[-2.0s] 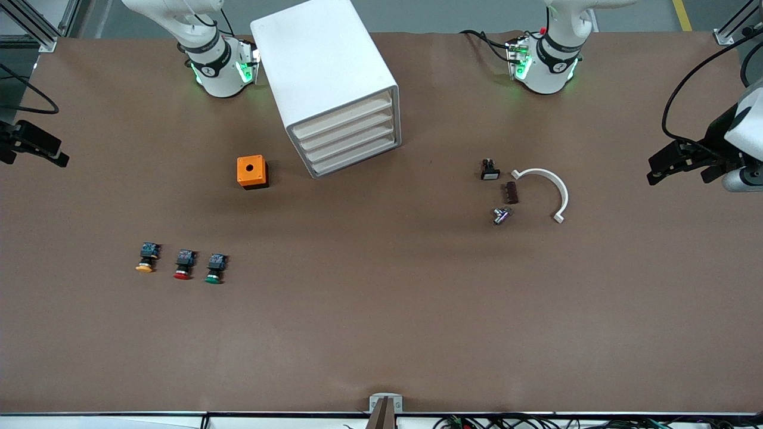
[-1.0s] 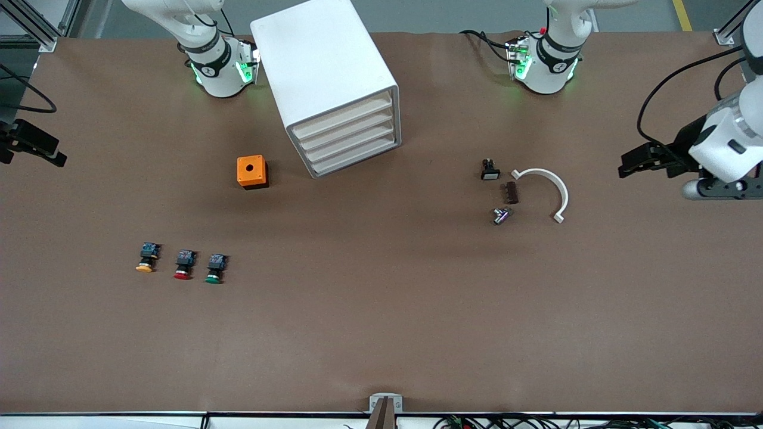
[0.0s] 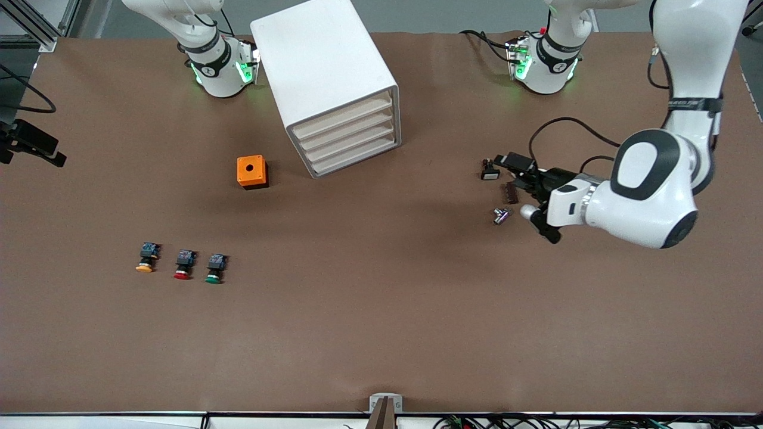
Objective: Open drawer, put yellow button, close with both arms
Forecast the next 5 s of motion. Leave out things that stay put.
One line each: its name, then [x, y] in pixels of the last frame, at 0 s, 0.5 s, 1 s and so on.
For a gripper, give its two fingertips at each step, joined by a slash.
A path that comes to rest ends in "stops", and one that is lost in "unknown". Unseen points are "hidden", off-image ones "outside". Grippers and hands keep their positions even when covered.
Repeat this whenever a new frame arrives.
white drawer: [327, 67] [327, 67] [327, 67] [327, 67] [327, 67] [327, 68] [328, 70] [339, 99] [349, 125] stops
robot's left gripper: [497, 160]/[515, 180] [437, 146]/[447, 165] [384, 126]/[391, 143] [360, 119]/[367, 133] [339, 111]/[345, 123] [338, 114]/[341, 120] [338, 115]/[339, 118] [348, 141]/[349, 144] [363, 172]/[364, 175] [367, 173]/[371, 179] [395, 187]/[412, 197]
robot's right gripper: [13, 159]/[62, 162] [8, 159]/[58, 162] [8, 158]/[57, 162] [1, 157]/[50, 162] outside/[45, 158] [28, 183]/[70, 190] [61, 208]/[99, 214] [81, 234]/[116, 238] [109, 245]/[141, 248] [124, 247]/[154, 250] [131, 249]/[161, 250]

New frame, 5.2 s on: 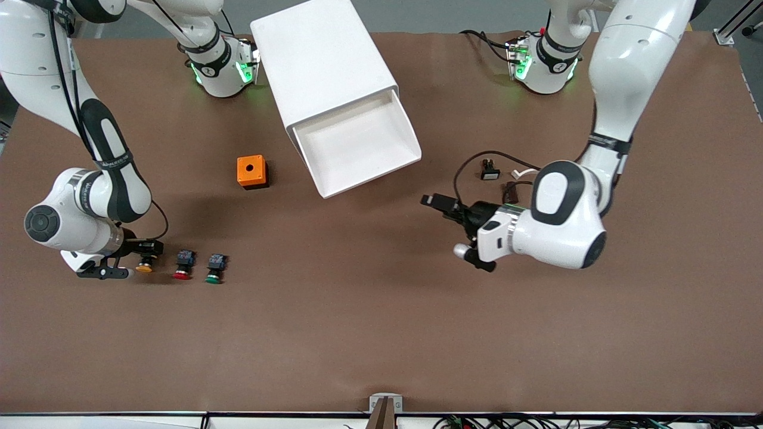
yellow push button: [148, 256] [146, 245] [143, 234] [159, 212] [207, 172] [268, 150] [324, 150] [347, 155] [351, 159] stops
robot's left gripper: [423, 200]/[444, 213] [469, 219]/[498, 235] [511, 224]/[550, 241] [519, 224]/[560, 236] [538, 228]/[585, 234] [537, 232]/[582, 235] [515, 226]/[559, 226] [529, 233]/[573, 231] [517, 233]/[558, 225] [505, 231]/[545, 218] [503, 230]/[542, 218]
robot's right gripper: [137, 250]/[158, 250] [142, 248]/[155, 249] [133, 236]/[147, 236] [144, 201]/[159, 204] [191, 154]/[207, 163] [281, 133]/[293, 146] [340, 135]/[350, 148] [357, 142]/[366, 155] [357, 148]/[366, 160] [358, 148]/[366, 161] [351, 140]/[370, 169]

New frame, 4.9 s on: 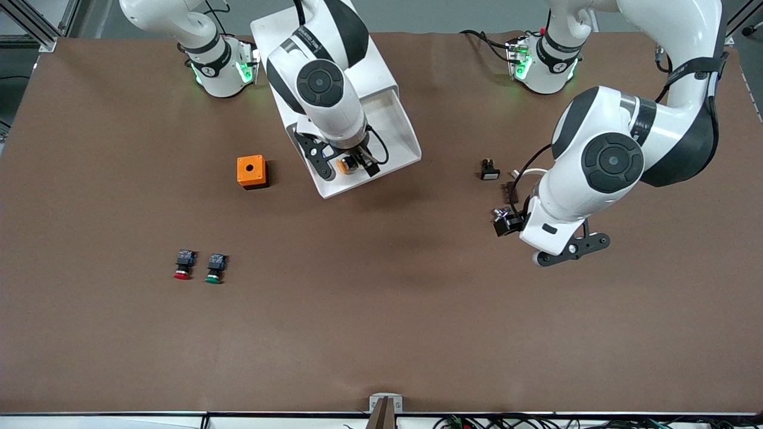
yellow push button: [353, 158] [353, 158] [353, 158] [353, 158] [351, 156] [344, 148] [337, 132] [330, 117] hidden hidden hidden
white drawer: [351, 129] [351, 129] [351, 129] [351, 129] [349, 126] [344, 116] [337, 97] [330, 78] [327, 68] stops
robot's left gripper: [505, 231]/[544, 218] [469, 217]/[506, 203] [426, 215]/[462, 204] [384, 205]/[419, 196] [367, 196]/[401, 187] [353, 180]/[386, 172] [340, 163]/[373, 155] [332, 149]/[365, 142] [328, 137]/[360, 129] [327, 134]/[359, 126] [359, 170]/[393, 164]
robot's right gripper: [352, 141]/[370, 168] [319, 133]/[338, 167] [211, 133]/[241, 162] [123, 153]/[162, 168] [76, 181]/[117, 185] [49, 183]/[94, 186] [40, 182]/[85, 186] [40, 182]/[85, 186] [41, 182]/[86, 186] [34, 179]/[79, 184] [20, 168]/[66, 173]

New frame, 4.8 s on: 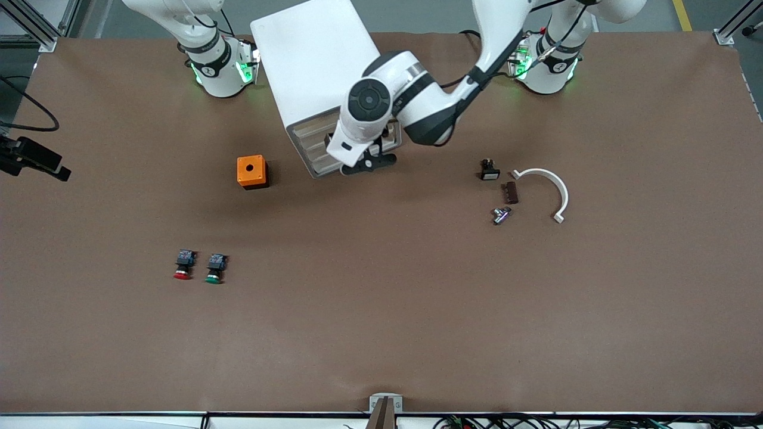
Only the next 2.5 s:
robot's left gripper: [338, 146]/[371, 139] [395, 202]/[430, 197] [478, 239]/[516, 233] [561, 248]/[603, 246] [610, 220]/[658, 216] [638, 185]/[689, 180]

